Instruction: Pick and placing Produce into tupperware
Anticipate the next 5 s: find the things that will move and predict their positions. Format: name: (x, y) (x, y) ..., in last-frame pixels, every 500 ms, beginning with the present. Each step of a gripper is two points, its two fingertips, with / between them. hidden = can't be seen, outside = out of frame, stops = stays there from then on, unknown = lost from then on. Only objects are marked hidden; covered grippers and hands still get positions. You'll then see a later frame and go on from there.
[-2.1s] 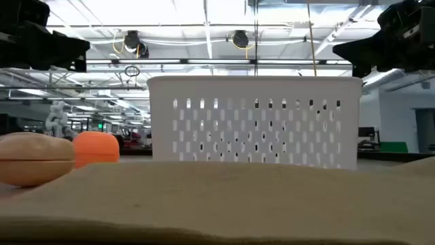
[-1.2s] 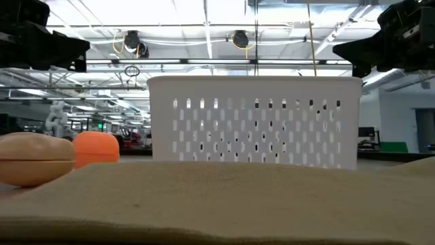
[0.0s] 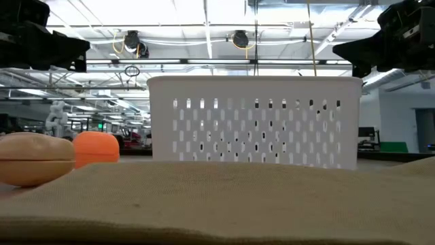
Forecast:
robot's left gripper: (87, 45)/(85, 44) (87, 45)/(85, 44) (87, 45)/(85, 44) (87, 45)/(85, 44) (87, 45)/(85, 44) (87, 45)/(85, 44) (87, 45)/(85, 44) (87, 28)/(85, 27) (88, 31)/(85, 29) (93, 34)/(91, 33) (99, 59)/(97, 58)

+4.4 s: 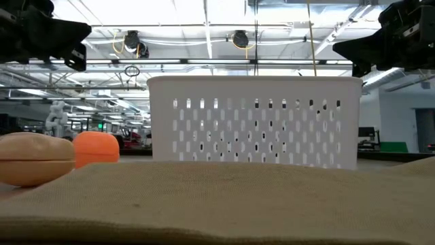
robot's left gripper: (90, 29)/(87, 28) (98, 57)/(97, 56) (97, 40)/(95, 39) (106, 21)/(105, 21) outside outside outside outside (120, 2)/(120, 2) (119, 11)/(118, 10) (118, 11)/(112, 1)

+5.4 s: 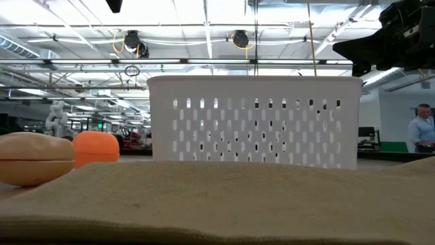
orange toy fruit: (95, 152) (95, 152) (95, 152) (95, 152) (95, 152) (95, 152) (95, 152) (97, 152) (100, 152) (103, 152) (105, 135)
robot's left gripper: (117, 14)/outside (123, 19)/outside (126, 50)/(105, 29) (128, 90)/(102, 76) (125, 114)/(96, 100) (122, 134)/(91, 123) (123, 147)/(90, 141) (123, 161)/(89, 161) (127, 161)/(94, 163) (123, 161)/(101, 163) (123, 149)/(98, 148)

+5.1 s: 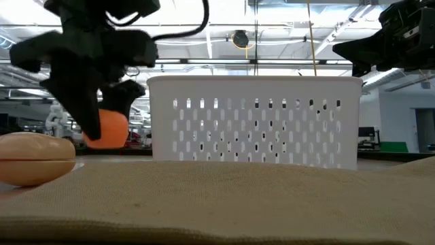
orange toy fruit: (105, 129) (136, 62) (146, 41) (157, 38) (188, 31) (219, 37) (224, 60) (228, 82) (228, 102) (223, 130) (228, 133)
white perforated basket: (255, 127) (255, 127) (255, 127) (255, 127) (255, 127) (255, 127) (255, 127) (255, 127) (255, 127) (248, 127) (235, 127)
robot's left gripper: (127, 140)/(103, 139) (157, 79)/(134, 67) (163, 60)/(147, 44) (172, 56)/(161, 39) (202, 49)/(194, 30) (229, 55)/(222, 39) (232, 59)/(209, 48) (240, 104)/(215, 101) (247, 105)/(222, 104) (236, 138)/(210, 141) (240, 141)/(218, 143)

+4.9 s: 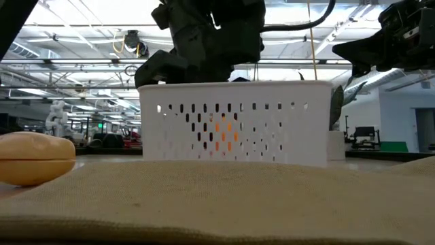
orange toy fruit: (226, 133) (234, 135) (232, 140) (231, 144) (224, 148) stops
white perforated basket: (235, 127) (234, 127) (224, 127) (213, 127) stops
robot's left gripper: (238, 141)/(214, 144) (247, 140)/(229, 145) (243, 149)/(223, 154) (246, 148)/(217, 154) (247, 100)/(221, 102) (209, 22)/(208, 21) outside (142, 16)/(142, 16) (128, 53)/(128, 53) stops
robot's right gripper: (334, 54)/(334, 54) (334, 54)/(334, 54) (334, 54)/(334, 54) (334, 54)/(334, 54) (334, 55)/(334, 55) (334, 55)/(334, 55) (333, 56)/(333, 56) (332, 59)/(332, 59) (331, 65)/(331, 65) (327, 61)/(327, 61) (314, 65)/(314, 65)

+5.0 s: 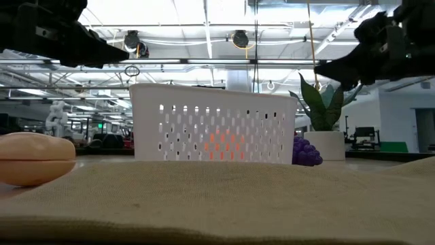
orange toy fruit: (224, 148) (224, 148) (224, 148) (224, 148) (224, 148) (224, 148) (222, 149) (212, 150) (210, 150) (203, 150) (203, 150)
white perforated basket: (213, 127) (213, 127) (213, 127) (213, 127) (213, 127) (213, 127) (207, 127) (191, 126) (188, 126) (180, 126) (179, 126)
robot's right gripper: (314, 65)/(314, 65) (283, 61)/(283, 61) (243, 73)/(243, 73) (238, 105)/(238, 105) (235, 107)/(235, 107) (232, 121)/(232, 121) (232, 122)/(232, 122) (235, 123)/(235, 123) (236, 124)/(236, 124) (240, 125)/(240, 125) (241, 90)/(241, 90)

